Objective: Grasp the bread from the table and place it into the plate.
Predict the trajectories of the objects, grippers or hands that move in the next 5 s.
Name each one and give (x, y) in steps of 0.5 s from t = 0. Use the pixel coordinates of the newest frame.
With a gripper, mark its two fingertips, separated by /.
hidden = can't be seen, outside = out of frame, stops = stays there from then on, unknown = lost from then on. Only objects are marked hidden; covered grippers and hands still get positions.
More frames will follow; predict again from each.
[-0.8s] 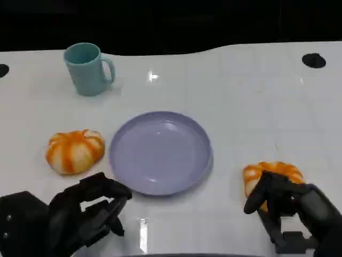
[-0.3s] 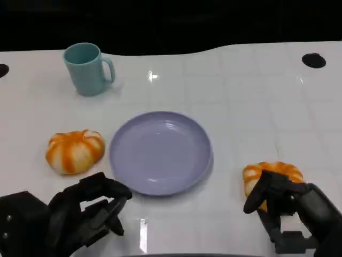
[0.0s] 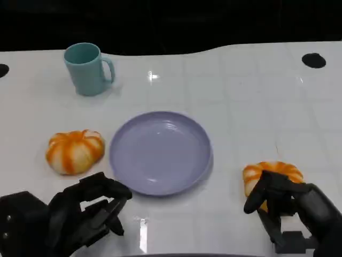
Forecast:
orange-striped bread roll: (273, 187) (273, 187) (273, 187) (273, 187) (273, 187) (271, 183) (261, 169) (246, 151) (229, 133) (206, 123) (178, 131)
left gripper: (127, 199)/(131, 195) (127, 198)/(131, 194) (128, 198)/(133, 195) (129, 199)/(134, 195) (131, 198)/(136, 195) (132, 199)/(138, 195) (133, 200)/(139, 197) (133, 200)/(139, 197) (134, 198)/(140, 195) (134, 197)/(140, 193) (137, 196)/(142, 192)
right gripper: (258, 209)/(246, 211) (254, 207)/(239, 201) (268, 219)/(244, 181) (280, 227)/(248, 165) (282, 220)/(249, 164) (279, 205)/(248, 162) (265, 186)/(242, 153) (248, 170)/(230, 138) (230, 155)/(215, 123) (208, 148)/(193, 116) (181, 154)/(162, 125)

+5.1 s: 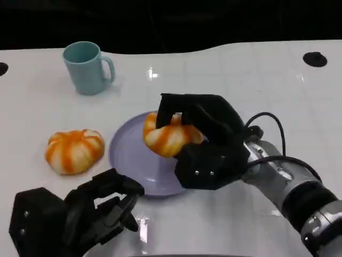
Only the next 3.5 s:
orange-striped bread roll: (173, 133) (169, 146) (165, 155) (162, 161) stops
left gripper: (137, 196)/(143, 192) (139, 199)/(145, 195) (140, 199)/(146, 195) (140, 199)/(146, 196) (139, 200)/(144, 196) (136, 200)/(141, 197) (133, 200)/(139, 197) (131, 200)/(137, 197)
right gripper: (176, 156)/(157, 127) (174, 160)/(151, 127) (185, 168)/(164, 124) (204, 177)/(186, 138) (236, 187)/(221, 179) (250, 198)/(236, 198) (259, 209)/(246, 210) (265, 216)/(252, 218)

